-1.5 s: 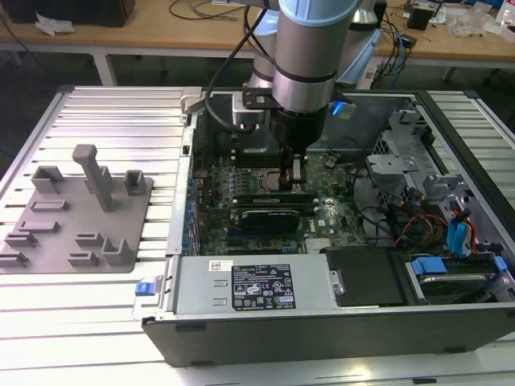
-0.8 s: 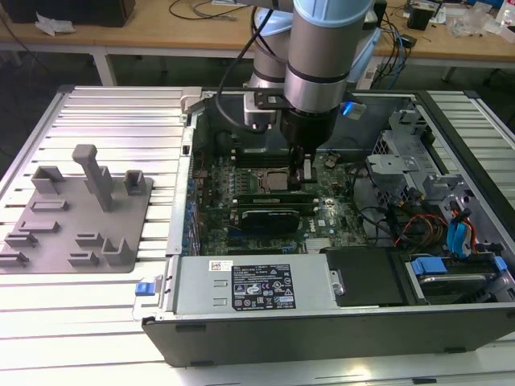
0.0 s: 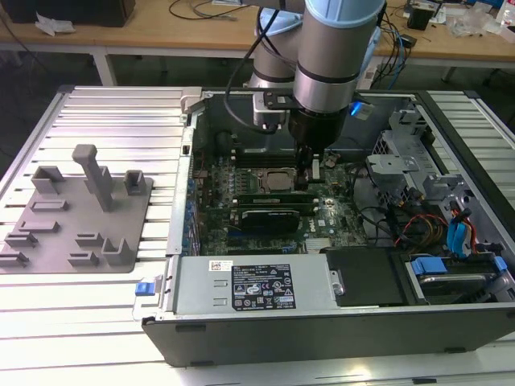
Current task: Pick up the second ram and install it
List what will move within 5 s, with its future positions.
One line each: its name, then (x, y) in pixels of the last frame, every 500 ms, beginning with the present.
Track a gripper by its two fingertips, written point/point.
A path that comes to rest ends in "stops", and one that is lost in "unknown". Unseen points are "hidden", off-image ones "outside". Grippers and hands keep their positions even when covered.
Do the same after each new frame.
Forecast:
gripper: (297, 197)/(297, 197) (302, 197)/(302, 197) (305, 199)/(305, 199) stops

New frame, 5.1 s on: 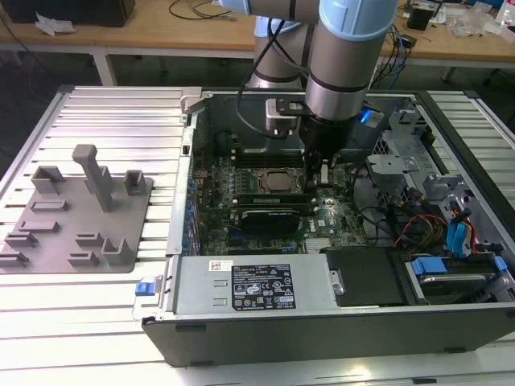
gripper: (306, 201)/(306, 201) (307, 196)/(307, 196) (306, 196)/(306, 196) (299, 197)/(299, 197) (292, 197)/(292, 197) (281, 197)/(281, 197) (268, 197)/(268, 197) (266, 197)/(266, 197) (263, 198)/(263, 198) (261, 202)/(261, 202) (260, 203)/(260, 203)

